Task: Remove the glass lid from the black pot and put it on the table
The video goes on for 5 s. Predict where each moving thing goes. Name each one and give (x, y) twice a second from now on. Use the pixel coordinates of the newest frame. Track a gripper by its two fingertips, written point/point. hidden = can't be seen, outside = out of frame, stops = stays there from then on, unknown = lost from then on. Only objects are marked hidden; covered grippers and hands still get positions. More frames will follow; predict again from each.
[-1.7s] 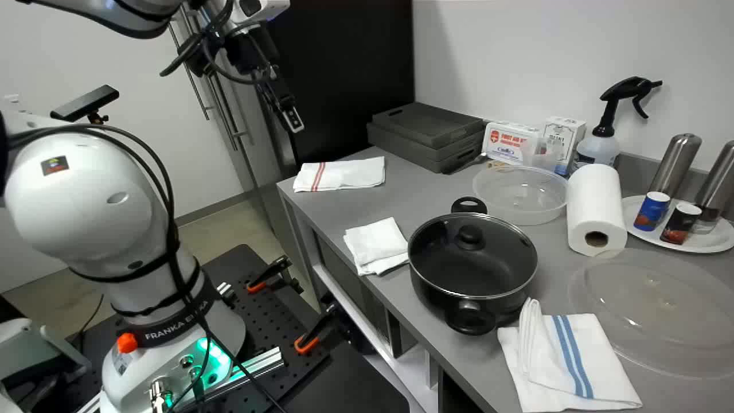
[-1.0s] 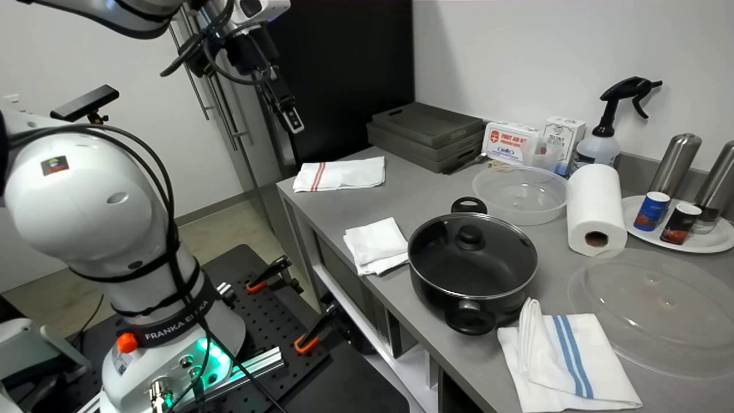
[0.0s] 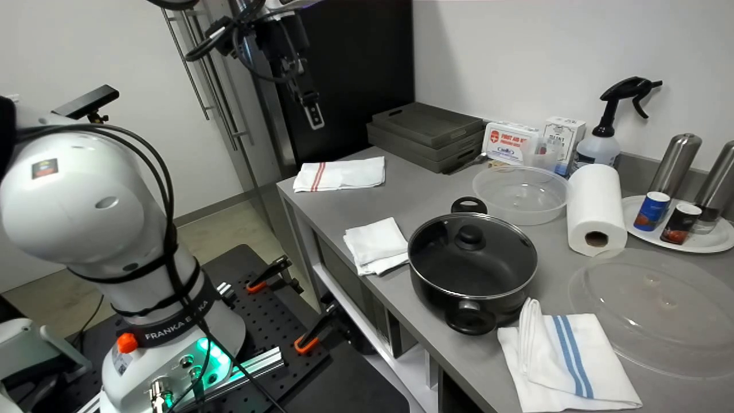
gripper: (321, 126)/(313, 121) (352, 121)/(341, 112) (390, 120)/(372, 107) (425, 131)/(403, 113) (453, 159)/(432, 138) (473, 184)/(451, 163) (480, 204)/(460, 181) (483, 220)/(464, 195) (475, 236)/(457, 210) (471, 245)/(454, 218) (471, 250)/(455, 223)

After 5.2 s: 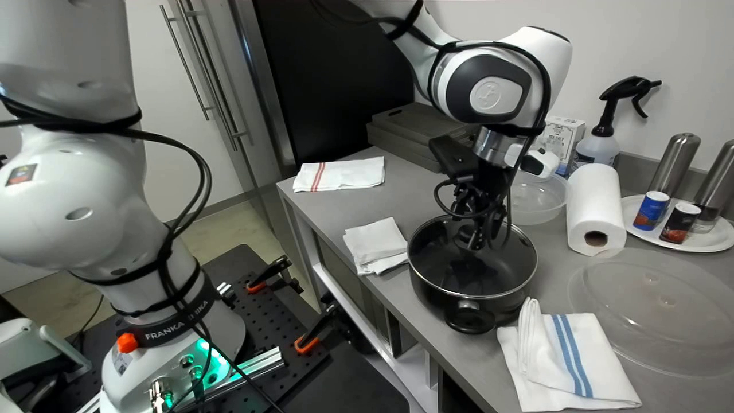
glass lid with black knob: (473, 254) (473, 254) (473, 254) (473, 253) (475, 250) (477, 245) (479, 227) (464, 208) (442, 192) (418, 181) (404, 183)
gripper: (474, 250)/(458, 223) (479, 250)/(463, 223) (478, 251)/(465, 228) (477, 246)/(469, 232) (477, 246)/(469, 232) (481, 240)/(472, 225) (484, 217)/(473, 202) (473, 197)/(459, 186) (449, 181)/(435, 173) (425, 169)/(411, 164) (403, 166)/(390, 162)

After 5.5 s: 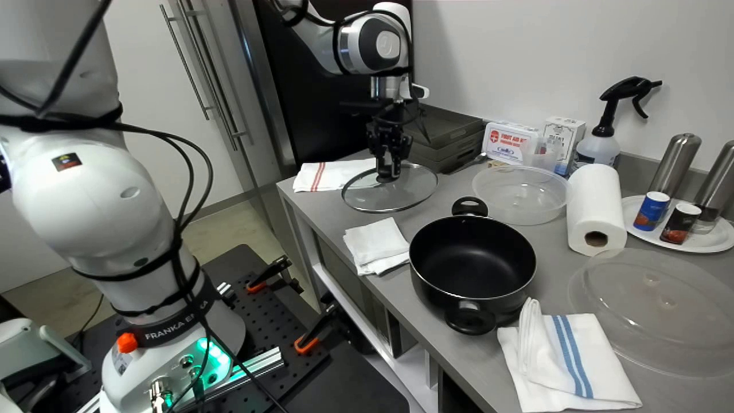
glass lid with black knob: (390, 186) (394, 188) (404, 181) (416, 187) (426, 195) (432, 199) (438, 204) (440, 207) stops
gripper: (397, 176)/(383, 173) (400, 178)/(387, 175) (410, 172)/(397, 169) (424, 179)/(412, 175) (435, 186)/(423, 182) (440, 194)/(429, 188) (447, 197)/(435, 191) (449, 202)/(437, 196) stops

